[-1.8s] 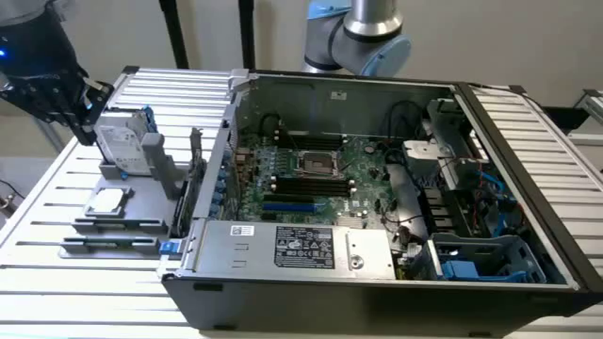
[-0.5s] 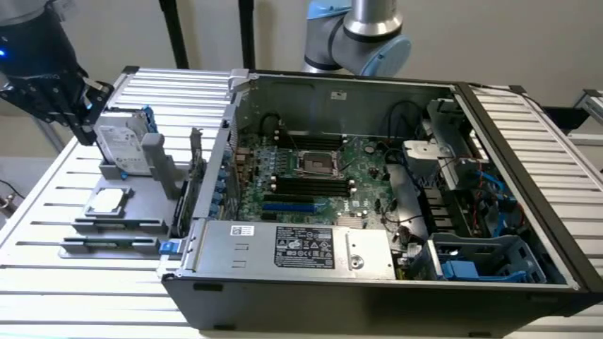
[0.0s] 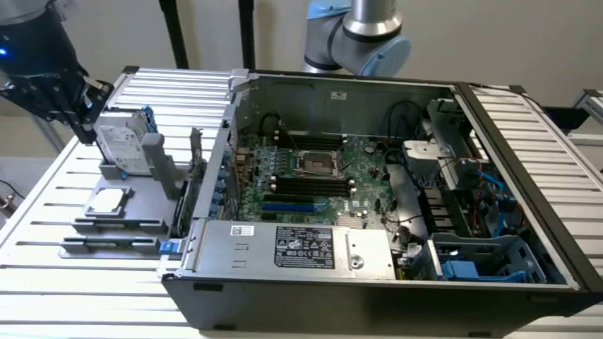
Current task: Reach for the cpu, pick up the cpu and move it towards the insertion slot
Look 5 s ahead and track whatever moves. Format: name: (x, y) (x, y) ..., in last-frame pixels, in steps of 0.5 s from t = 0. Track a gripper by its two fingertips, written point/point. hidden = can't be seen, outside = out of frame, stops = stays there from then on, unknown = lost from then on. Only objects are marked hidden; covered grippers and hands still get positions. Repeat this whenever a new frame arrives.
gripper: (91, 141)/(91, 141) (86, 139)/(85, 139) (81, 140)/(80, 140) (79, 140)/(79, 140) (86, 140)/(72, 140) (92, 140)/(64, 139) (98, 139)/(57, 138) (100, 144)/(59, 143) (102, 148)/(61, 147) (103, 152)/(64, 151) (105, 156)/(66, 155)

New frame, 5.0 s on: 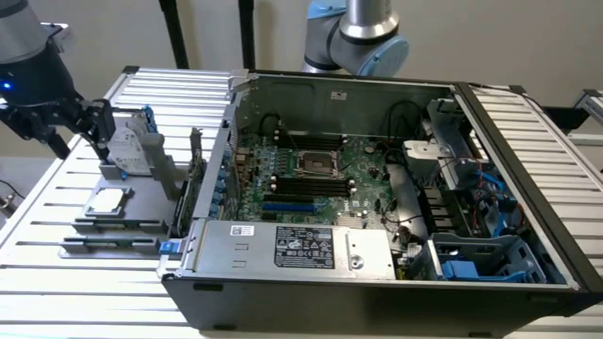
gripper: (105, 156)/(66, 155) (106, 160)/(67, 159) (107, 164)/(69, 163) (109, 168)/(71, 167) (110, 172)/(74, 171) (112, 175)/(76, 175) (114, 179)/(79, 178) (116, 182)/(81, 182) (118, 185)/(83, 185) stops

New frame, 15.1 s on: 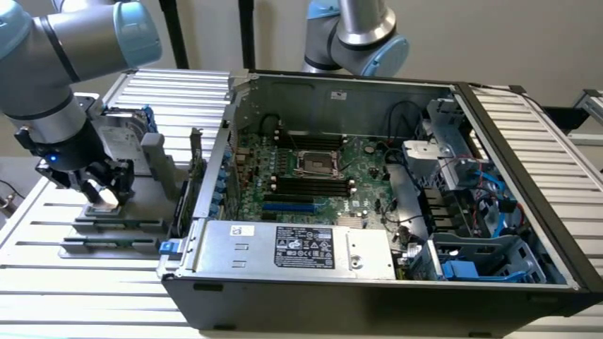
square silver CPU: (107, 200) (103, 193) (99, 187) (95, 181) (90, 174) (84, 165) (79, 156) (78, 147) (89, 137) (100, 127) (111, 118)
gripper: (122, 199)/(96, 199) (122, 199)/(95, 198) (118, 192)/(91, 191) (114, 185)/(85, 184) (108, 177)/(79, 175) (103, 168)/(72, 167) (98, 159)/(66, 157) (99, 149)/(65, 148) (109, 140)/(74, 138) (120, 129)/(84, 127) (134, 120)/(97, 117)

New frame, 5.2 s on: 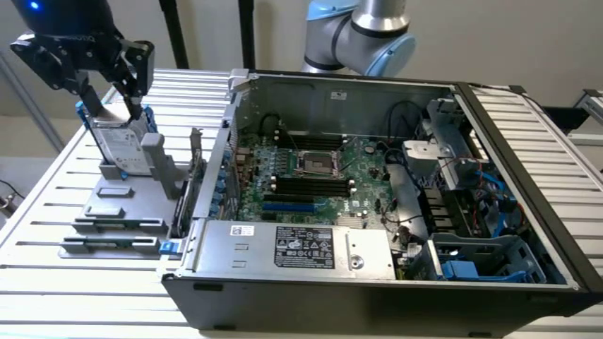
square silver CPU: (115, 114) (132, 111) (148, 108) (166, 106) (184, 105) (202, 104) (220, 104) (238, 104) (256, 104) (271, 103) (287, 102)
gripper: (140, 118)/(103, 115) (157, 113)/(120, 111) (175, 110)/(138, 108) (193, 109)/(157, 107) (211, 108)/(176, 106) (229, 108)/(194, 105) (246, 108)/(212, 105) (264, 109)/(230, 106) (281, 110)/(247, 108) (297, 110)/(264, 108) (310, 108)/(279, 106)

